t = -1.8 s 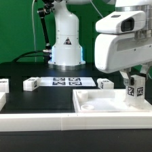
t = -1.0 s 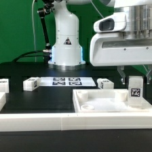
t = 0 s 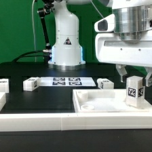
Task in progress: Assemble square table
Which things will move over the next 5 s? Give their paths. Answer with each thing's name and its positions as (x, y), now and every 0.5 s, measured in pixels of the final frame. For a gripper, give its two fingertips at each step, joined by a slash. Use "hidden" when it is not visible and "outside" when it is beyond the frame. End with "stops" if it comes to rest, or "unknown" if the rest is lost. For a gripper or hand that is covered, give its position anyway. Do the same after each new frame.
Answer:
gripper: (130, 83)/(142, 84) (122, 83)/(151, 84) (123, 85)/(151, 82) (125, 87)/(149, 81) (126, 87)/(147, 81) (131, 85)/(142, 83) (130, 85)/(143, 84) (130, 84)/(142, 86) (125, 84)/(147, 86) (123, 86)/(151, 84) (126, 88)/outside

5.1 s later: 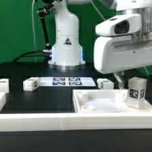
gripper: (127, 88)/(151, 83) (130, 89)/(146, 82) (134, 87)/(142, 84) (131, 87)/(143, 85) (130, 86)/(143, 87) (131, 86)/(141, 87) (126, 85)/(146, 88) (121, 86)/(150, 87) (120, 87)/(149, 85) (124, 89)/(148, 85) (126, 88)/(144, 85)

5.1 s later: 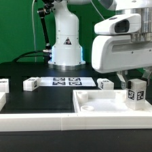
gripper: (129, 88)/(142, 86) (129, 87)/(141, 86) (130, 87)/(143, 87) (133, 86)/(143, 88) (129, 85)/(147, 90) (125, 86)/outside (124, 88)/outside (123, 89)/(150, 86) (124, 89)/(148, 86) (130, 88)/(142, 87) (130, 87)/(143, 87)

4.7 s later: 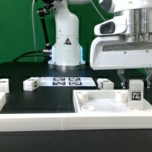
white table leg with tags: (136, 95) (136, 95) (136, 95) (136, 95) (136, 95) (136, 95) (136, 95) (136, 95) (135, 95) (133, 95) (124, 95)
white square tabletop: (109, 104) (109, 104) (109, 103) (109, 103) (109, 103) (109, 103) (109, 103) (109, 103) (108, 103) (107, 103) (100, 101)
gripper: (130, 87)/(143, 87) (131, 86)/(142, 88) (133, 86)/(141, 88) (134, 86)/(141, 89) (121, 86)/(145, 90) (118, 88)/(147, 89) (120, 89)/(149, 88) (121, 89)/(148, 86) (126, 88)/(142, 87) (128, 88)/(141, 88) (121, 87)/(133, 89)

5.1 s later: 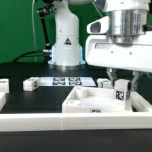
gripper: (119, 87)/(131, 89) (112, 85)/(128, 88) (105, 82)/(134, 84) (104, 82)/(133, 84) (102, 82)/(129, 81) (104, 81)/(131, 81) (107, 77)/(131, 77) (107, 77)/(130, 77) (107, 77)/(130, 77) (109, 79)/(132, 79) (110, 80)/(132, 79)

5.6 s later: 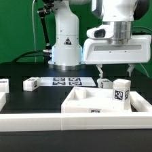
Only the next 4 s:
gripper: (105, 77)/(125, 77) (102, 78)/(121, 77) (100, 80)/(119, 78) (100, 81)/(119, 78) (100, 80)/(119, 77) (98, 81)/(116, 78) (97, 83)/(115, 80) (98, 86)/(116, 84) (99, 86)/(114, 85)

